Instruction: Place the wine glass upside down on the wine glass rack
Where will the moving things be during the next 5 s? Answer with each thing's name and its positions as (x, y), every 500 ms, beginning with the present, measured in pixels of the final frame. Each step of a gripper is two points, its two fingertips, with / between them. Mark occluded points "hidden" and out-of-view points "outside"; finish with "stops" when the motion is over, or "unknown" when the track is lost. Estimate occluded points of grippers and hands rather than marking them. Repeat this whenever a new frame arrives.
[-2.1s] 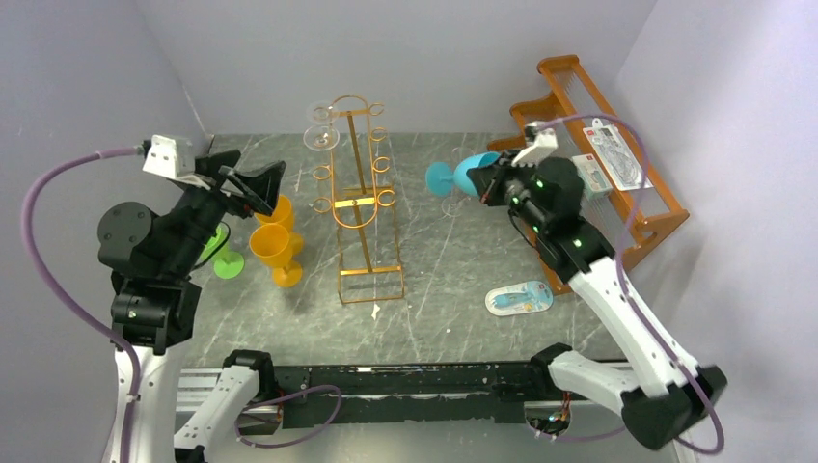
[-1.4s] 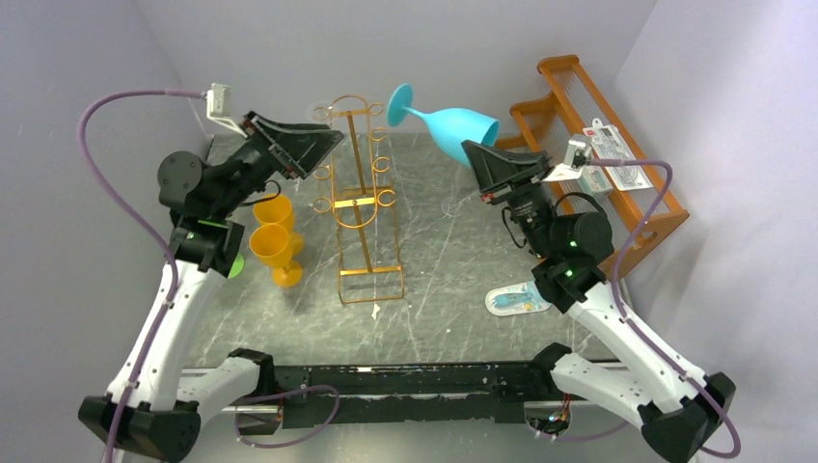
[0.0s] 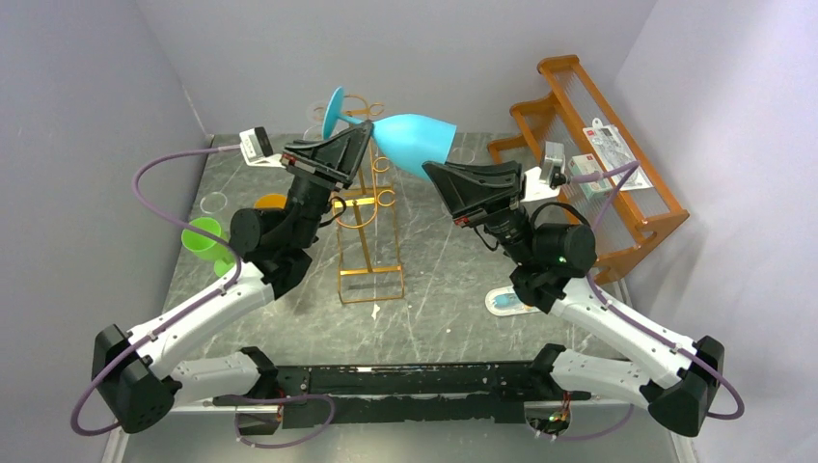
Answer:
blue wine glass: (401, 137) (398, 139) (395, 139) (376, 126) (318, 99) (281, 132) (285, 184) (295, 199) (304, 207) (311, 205) (314, 202)
robot's left gripper: (371, 121)/(370, 122) (367, 119)/(365, 119) (362, 117)/(362, 117) (356, 109)/(356, 109) (294, 64)/(295, 64) (251, 104)/(253, 104) (281, 160)/(282, 161) (296, 178)/(297, 178) (301, 184)/(302, 184) (303, 181)/(304, 182) (321, 185)/(322, 186)
robot's right gripper: (427, 160)/(427, 160) (422, 165)/(422, 165) (413, 174)/(413, 174) (415, 179)/(426, 158) (433, 172)/(447, 156) (430, 173)/(445, 158) (429, 177)/(446, 164) (428, 193)/(444, 179) (428, 200)/(443, 187) (426, 205)/(441, 192) (426, 207)/(441, 195)

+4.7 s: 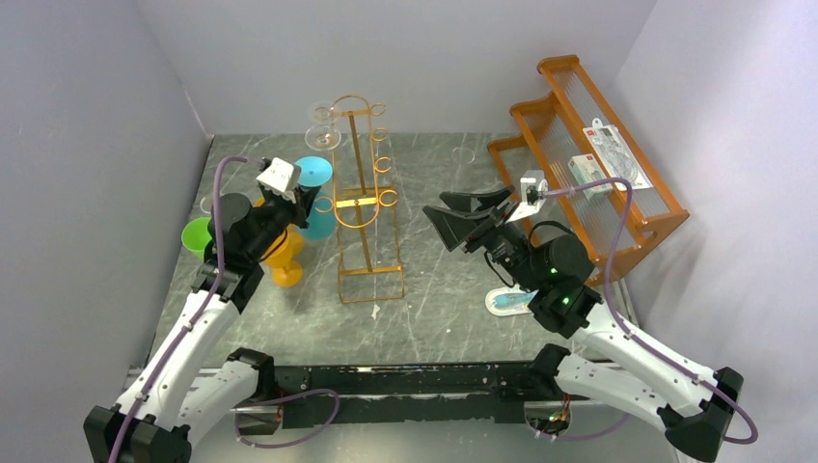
blue wine glass: (314, 203) (314, 201) (320, 200) (326, 201) stops
robot's left gripper: (315, 183)/(317, 183) (315, 181)/(316, 182) (320, 180)/(321, 180) (325, 181)/(327, 183) (317, 186)/(330, 192) (292, 188)/(310, 193) (252, 186)/(283, 189) (256, 171)/(287, 178) (271, 171)/(301, 182) stops
robot's right gripper: (426, 205)/(441, 193) (426, 207)/(441, 195) (426, 207)/(441, 195) (425, 207)/(440, 193) (425, 207)/(439, 194) (419, 208)/(434, 196) (434, 155)/(457, 158) (440, 138)/(455, 140) (443, 153)/(455, 154) (444, 160)/(453, 160) (450, 164)/(453, 163)

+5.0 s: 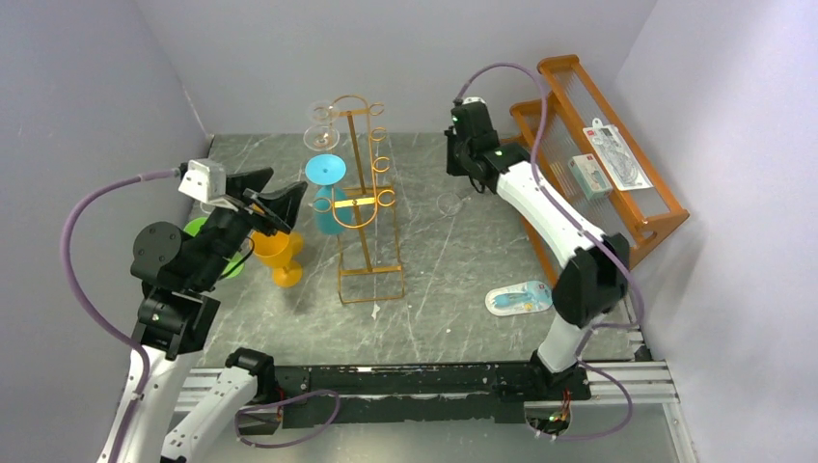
clear flute glass: (465, 178) (465, 145) (462, 117) (428, 120) (403, 121) (396, 120) (387, 115) (342, 90) (263, 80) (238, 124) (270, 163)
robot's left gripper: (272, 168)/(303, 180) (300, 147)/(325, 166) (324, 132)/(330, 126) (383, 130)/(386, 119) (372, 104)/(372, 100) (378, 101)/(377, 99) (376, 97)/(375, 96) (341, 65)/(341, 64) (238, 54)/(238, 53) (228, 103)/(230, 103) (271, 146)/(274, 147)
robot's right gripper: (451, 163)/(453, 163) (477, 143)/(479, 143) (495, 130)/(497, 130) (459, 125)/(460, 124) (446, 137)/(447, 136) (437, 140)/(438, 138) (437, 141)/(439, 137) (447, 142)/(455, 127) (452, 142)/(463, 130) (451, 146)/(464, 136) (443, 149)/(458, 141)

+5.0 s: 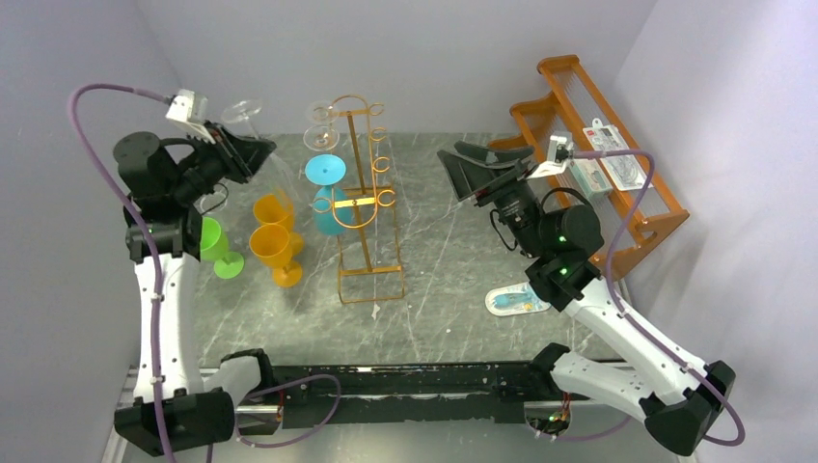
clear flute glass: (270, 160) (277, 191) (289, 215) (301, 228) (311, 232) (318, 235) (323, 236) (328, 236) stops
robot's left gripper: (268, 142)/(271, 143) (273, 166)/(277, 167) (298, 200)/(302, 201) (308, 214)/(311, 216) (317, 215)/(320, 218) (321, 217)/(324, 220) (326, 223)/(328, 225) (324, 223)/(333, 233) (301, 225)/(321, 238) (270, 223)/(281, 223) (276, 234)/(292, 230)
robot's right gripper: (442, 149)/(456, 141) (450, 151)/(465, 144) (444, 151)/(460, 145) (444, 152)/(460, 146) (443, 154)/(459, 148) (445, 154)/(461, 148) (447, 154)/(462, 148) (447, 154)/(463, 148) (448, 158)/(464, 152) (449, 160)/(464, 154) (461, 159)/(477, 153)

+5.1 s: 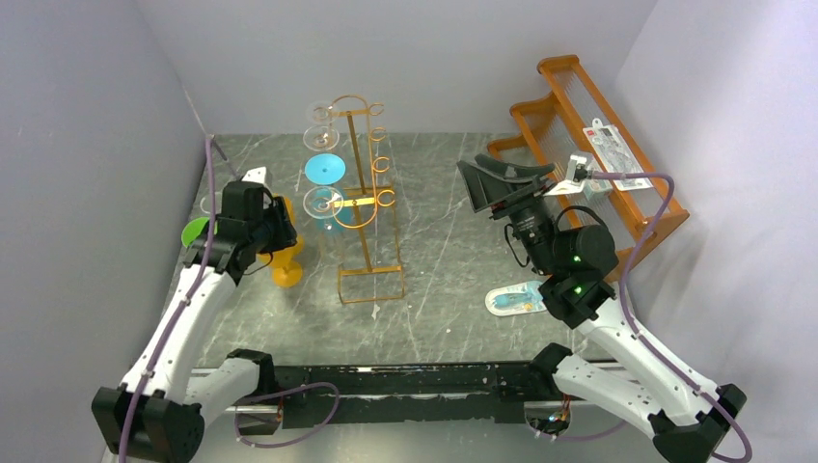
orange wine glass: (276, 253) (276, 253) (260, 227) (241, 196) (231, 134) (251, 72) (397, 92) (440, 120) (439, 133) (433, 139) (425, 141)
robot's left gripper: (278, 236)/(295, 233) (288, 242)/(294, 241) (277, 236)/(277, 236) (253, 201)/(254, 201) (237, 126)/(237, 126) (250, 81)/(251, 81) (381, 93)/(381, 93) (421, 132)/(421, 132) (417, 149)/(417, 149) (414, 155)/(414, 155) (412, 164)/(412, 165)
robot's right gripper: (462, 159)/(478, 154) (462, 159)/(479, 154) (462, 159)/(479, 154) (462, 161)/(479, 155) (464, 162)/(479, 157) (455, 161)/(471, 156) (437, 153)/(446, 147) (464, 142)/(460, 139) (469, 133)/(464, 132) (464, 128)/(463, 127) (456, 121)/(454, 120)

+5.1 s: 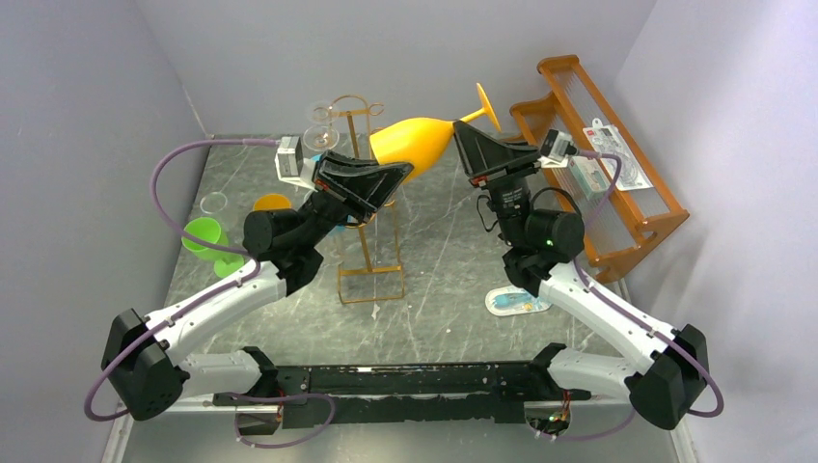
orange wine glass: (424, 141) (422, 141) (427, 133) (435, 120) (422, 115) (409, 119) (397, 128) (389, 135) (385, 139) stops
robot's left gripper: (412, 164)/(412, 165) (410, 165)/(410, 165) (390, 156)/(397, 178) (297, 142)/(332, 160) (273, 162)/(312, 174) (270, 166)/(309, 176) (271, 168)/(309, 177) (272, 168)/(309, 178) (271, 169)/(309, 178) (279, 178)/(316, 185) (276, 178)/(305, 177)
robot's right gripper: (456, 120)/(454, 120) (452, 116)/(452, 116) (454, 110)/(454, 110) (459, 90)/(459, 90) (432, 84)/(432, 83) (396, 107)/(396, 107) (385, 115)/(385, 115) (379, 118)/(379, 118) (375, 129)/(381, 122) (393, 143)/(409, 131) (424, 157)/(440, 151)

